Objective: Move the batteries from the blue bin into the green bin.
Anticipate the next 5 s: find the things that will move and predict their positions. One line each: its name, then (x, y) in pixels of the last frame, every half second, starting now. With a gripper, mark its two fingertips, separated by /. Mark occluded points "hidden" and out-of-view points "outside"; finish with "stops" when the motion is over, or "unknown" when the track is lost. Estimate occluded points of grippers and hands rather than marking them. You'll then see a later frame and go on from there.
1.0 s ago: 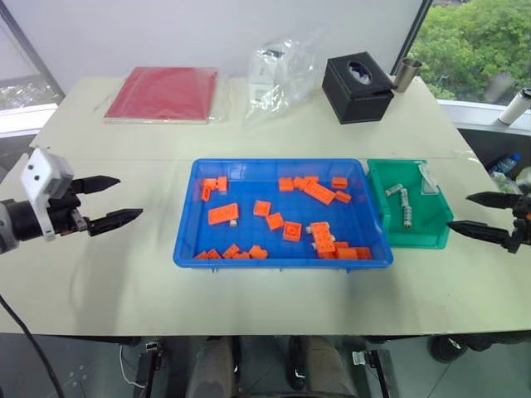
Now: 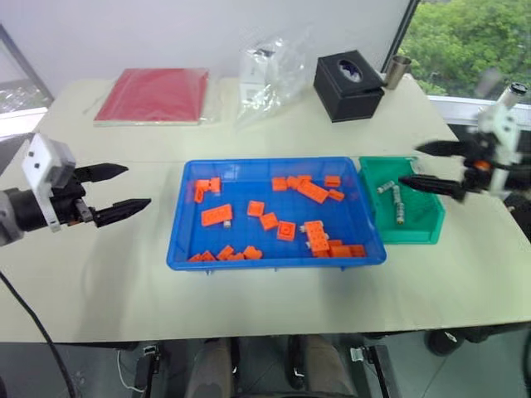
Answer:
grey battery: (227, 216) (227, 216) (227, 216) (226, 214) (233, 205) (283, 177) (400, 183) (403, 220) stops
long orange toy brick: (317, 236) (317, 236) (317, 236) (317, 236) (317, 236) (318, 236) (316, 236) (317, 236) (319, 236) (319, 231) (294, 224)
left gripper: (129, 168)/(152, 200) (153, 197)/(166, 235) (148, 205)/(164, 243) (149, 199)/(167, 238) (157, 189)/(174, 229) (178, 185)/(192, 223) (200, 180)/(212, 217) (207, 180)/(217, 219) (216, 186)/(226, 226) (222, 182)/(231, 222) (227, 179)/(235, 219)
right gripper: (414, 148)/(397, 179) (230, 170)/(227, 207) (218, 203)/(212, 232) (223, 206)/(216, 233) (232, 202)/(225, 221) (284, 168)/(275, 190) (396, 161)/(377, 183) (369, 158)/(348, 187) (339, 209)/(314, 225) (328, 220)/(310, 236) (309, 203)/(295, 225)

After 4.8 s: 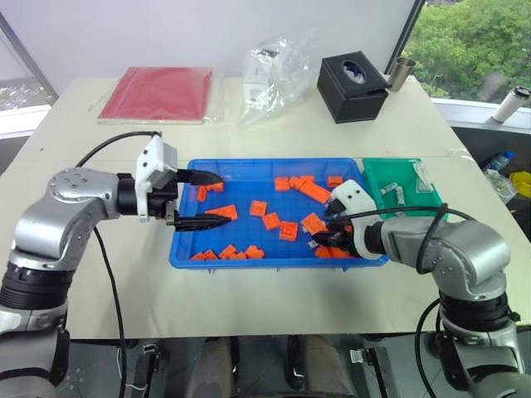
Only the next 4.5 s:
grey battery: (314, 227) (316, 227) (314, 227) (311, 226) (330, 225) (378, 225) hidden hidden hidden (397, 225)
grey battery: (319, 241) (321, 241) (319, 241) (317, 239) (317, 239) (318, 238) (319, 238) (321, 238) (339, 231) (386, 213)
long orange toy brick: (319, 227) (257, 218) (228, 214) stops
left gripper: (224, 179)/(232, 219) (232, 180)/(240, 220) (237, 184)/(244, 225) (239, 188)/(244, 230) (240, 190)/(244, 233) (242, 195)/(245, 238) (244, 201)/(246, 243) (238, 202)/(243, 244) (236, 200)/(241, 241) (239, 195)/(243, 236)
right gripper: (324, 219)/(311, 237) (286, 179)/(271, 206) (296, 184)/(284, 216) (309, 211)/(304, 231) (325, 204)/(320, 219) (373, 167)/(359, 190) (340, 195)/(337, 223) (314, 226)/(315, 250) (342, 216)/(335, 232) (397, 183)/(380, 197)

